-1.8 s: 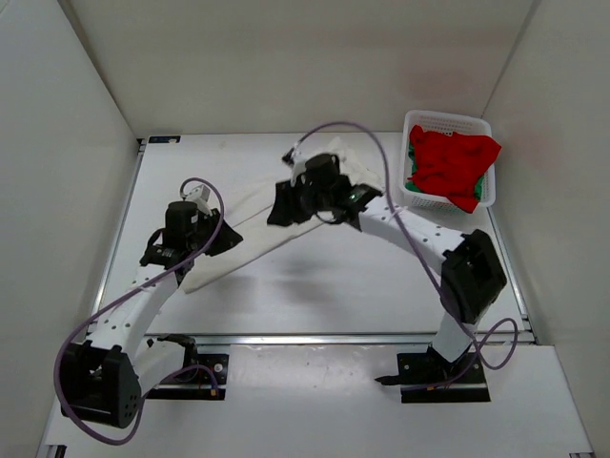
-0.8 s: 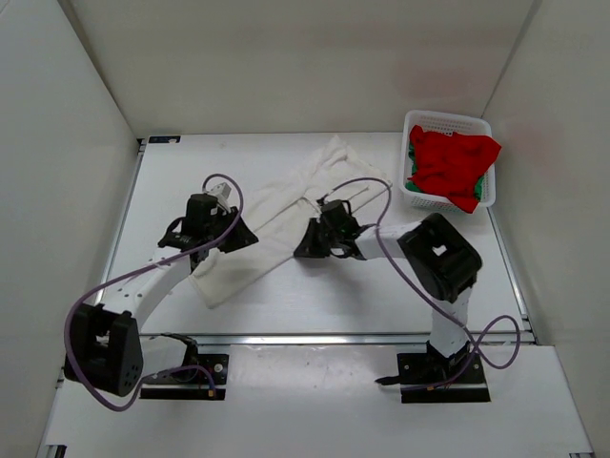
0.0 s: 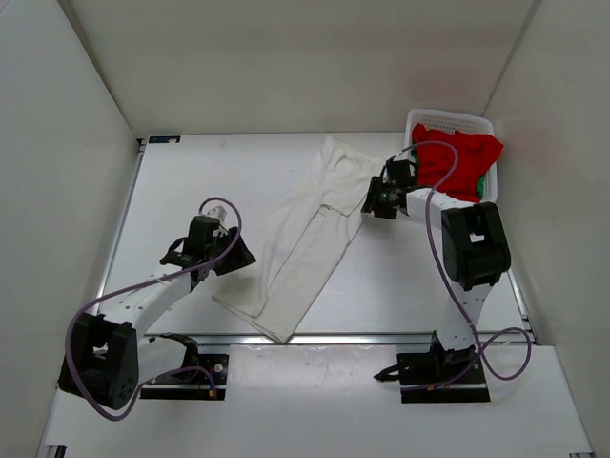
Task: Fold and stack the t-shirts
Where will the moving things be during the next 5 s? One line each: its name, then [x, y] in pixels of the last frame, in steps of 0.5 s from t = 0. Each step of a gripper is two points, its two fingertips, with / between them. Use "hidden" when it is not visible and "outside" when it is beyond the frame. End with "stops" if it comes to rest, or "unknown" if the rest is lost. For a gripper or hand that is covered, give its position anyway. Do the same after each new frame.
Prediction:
white t-shirt: [305, 239] [302, 229] [303, 220] [304, 216] [304, 216] [305, 215] [307, 214] [309, 213] [310, 206] stops
robot's left gripper: [240, 264]/[255, 259] [251, 264]/[255, 263] [254, 265]/[254, 265] [236, 285]/[250, 280] [247, 286]/[250, 285] [258, 303]/[258, 303] [262, 302]/[262, 302] [267, 245]/[267, 245] [273, 213]/[273, 213] [257, 202]/[270, 195] [287, 248]/[290, 247]
robot's right gripper: [364, 209]/[376, 213] [348, 176]/[351, 177] [346, 167]/[362, 169] [340, 285]/[352, 285] [328, 298]/[336, 301] [340, 307]/[341, 308] [354, 323]/[356, 324] [355, 237]/[357, 237] [354, 207]/[356, 208] [349, 203]/[358, 206] [327, 206]/[329, 206]

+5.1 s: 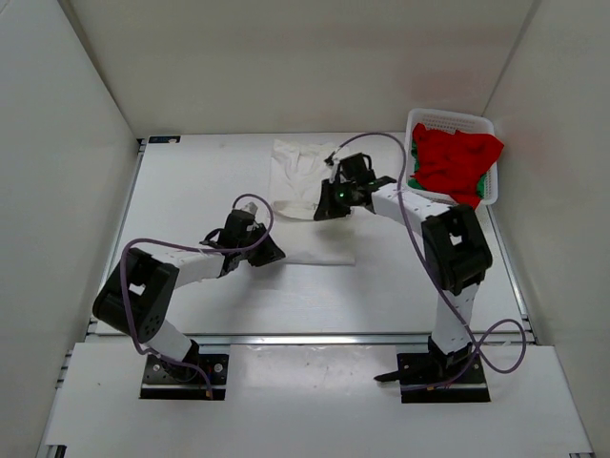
white t-shirt: [310, 204] [310, 200] [312, 192] [312, 192] [309, 196] [306, 202] [306, 202] [306, 203] [305, 205] [308, 212] [312, 219]
robot's left gripper: [281, 255]/[284, 254] [275, 260]/[278, 259] [275, 259]/[278, 258] [284, 231]/[286, 229] [285, 239]/[287, 238] [265, 242]/[270, 238] [260, 259]/[268, 253] [266, 258]/[266, 258] [265, 260]/[265, 260] [258, 290]/[258, 290] [274, 213]/[274, 213]
robot's right gripper: [315, 217]/[317, 217] [312, 223]/[314, 223] [324, 182]/[326, 182] [317, 200]/[319, 200] [312, 190]/[314, 191] [334, 196]/[340, 197] [346, 261]/[357, 267] [347, 259]/[349, 260] [343, 255]/[345, 256] [337, 301]/[339, 302] [351, 212]/[353, 213]

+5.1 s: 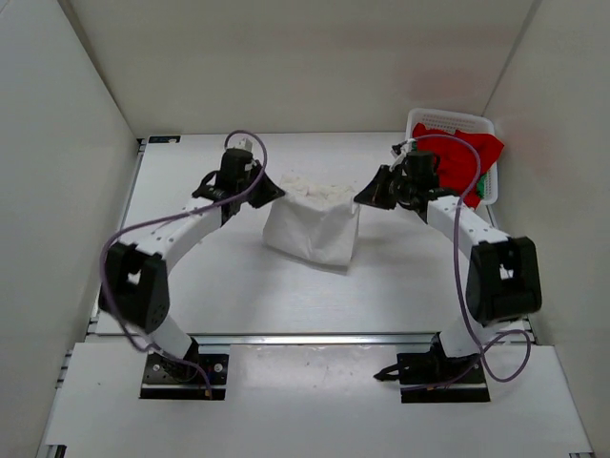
white t-shirt: [314, 221] [317, 206] [318, 203] [315, 202] [267, 190] [204, 188] [156, 186] [158, 182] [163, 173] stops
robot's left gripper: [282, 193]/[282, 193] [282, 171]/[290, 166] [256, 185]/[274, 175] [293, 194]/[295, 193] [228, 176]/[228, 176] [178, 205]/[186, 187] [182, 214]/[184, 207] [179, 199]/[180, 195] [193, 205]/[195, 200] [289, 230]/[289, 230] [289, 249]/[289, 249]
robot's right gripper: [355, 199]/[357, 200] [359, 172]/[363, 175] [356, 175]/[358, 176] [354, 227]/[359, 229] [350, 253]/[354, 254] [342, 262]/[346, 263] [345, 259]/[349, 260] [348, 260]/[352, 261] [348, 255]/[354, 257] [408, 158]/[410, 159] [435, 149]/[450, 154]

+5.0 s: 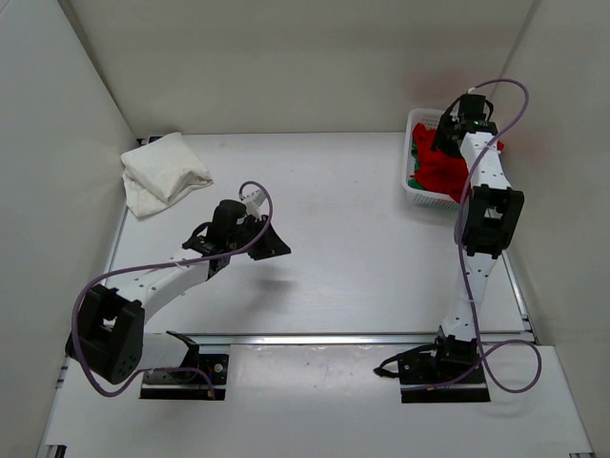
red t-shirt: [455, 164] [455, 164] [453, 152] [416, 158] [369, 192] [336, 223] [314, 245] stops
robot's left gripper: [289, 250]/[289, 250] [290, 253]/[290, 253] [291, 248]/[291, 248] [269, 221]/[269, 221] [242, 216]/[242, 216] [257, 210]/[266, 208] [284, 213]/[293, 214] [276, 205]/[284, 208] [280, 202]/[280, 202] [258, 184]/[260, 184] [283, 209]/[288, 211]
robot's right gripper: [435, 150]/[450, 155] [439, 158]/[442, 159] [458, 116]/[461, 117] [437, 24]/[441, 22] [363, 92]/[364, 92] [294, 151]/[306, 152] [355, 257]/[359, 258] [355, 275]/[364, 278] [361, 277]/[371, 282] [356, 269]/[361, 272] [362, 266]/[369, 270]

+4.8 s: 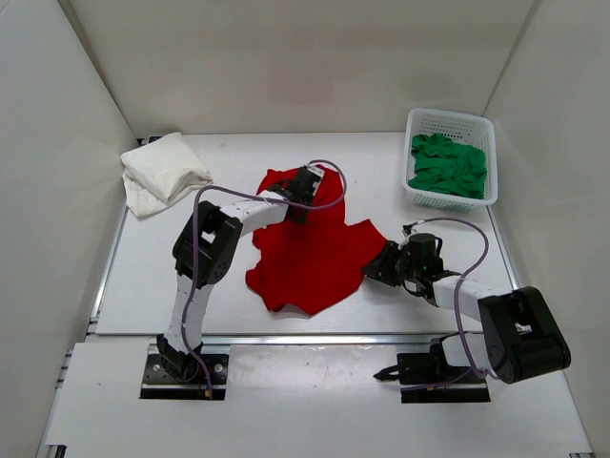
red t-shirt: [313, 245] [309, 241] [308, 241] [308, 241] [308, 241] [306, 241] [304, 241] [302, 236] [298, 232] [295, 231] [305, 231]
robot's left gripper: [291, 213]/[297, 216] [276, 207]/[282, 209] [270, 201]/[278, 203] [278, 200]/[284, 202] [281, 200]/[285, 201] [267, 208]/[277, 211] [269, 211]/[269, 211] [259, 200]/[259, 200] [234, 205]/[234, 205] [233, 209]/[233, 209] [219, 213]/[219, 213]
robot's right gripper: [361, 268]/[368, 272] [360, 267]/[369, 273] [358, 266]/[367, 271] [358, 266]/[367, 271] [359, 266]/[368, 271] [359, 266]/[369, 271] [358, 261]/[364, 265] [363, 252]/[364, 254] [373, 225]/[374, 226] [376, 206]/[377, 207] [381, 207]/[383, 208]

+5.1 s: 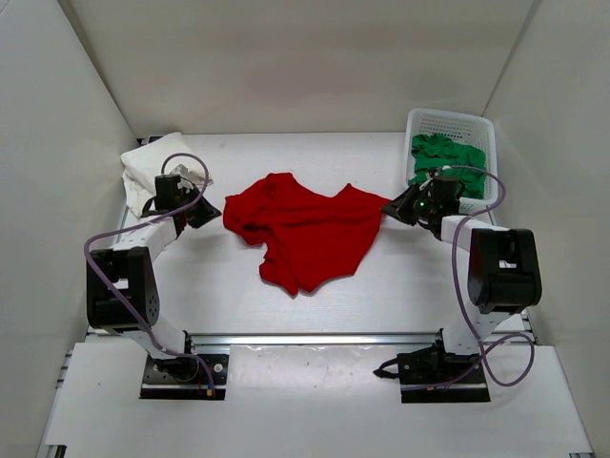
red t-shirt: [307, 231] [307, 231] [307, 231] [307, 231] [298, 231] [285, 232] [285, 231] [281, 224] [282, 229] [300, 217] [327, 196]
robot's left gripper: [220, 213]/[220, 213] [249, 212]/[258, 213] [242, 213]/[251, 215] [246, 223]/[246, 223] [199, 204]/[199, 204] [201, 232]/[201, 232] [223, 203]/[223, 203] [195, 161]/[195, 161] [207, 187]/[207, 187] [212, 190]/[212, 190] [200, 182]/[200, 182]
robot's right gripper: [381, 207]/[382, 209] [378, 211]/[380, 212] [374, 211]/[375, 212] [373, 210]/[375, 211] [374, 208]/[375, 209] [374, 201]/[385, 209] [366, 214]/[367, 215] [359, 150]/[362, 149] [366, 247]/[381, 250] [352, 225]/[355, 226] [352, 126]/[355, 125]

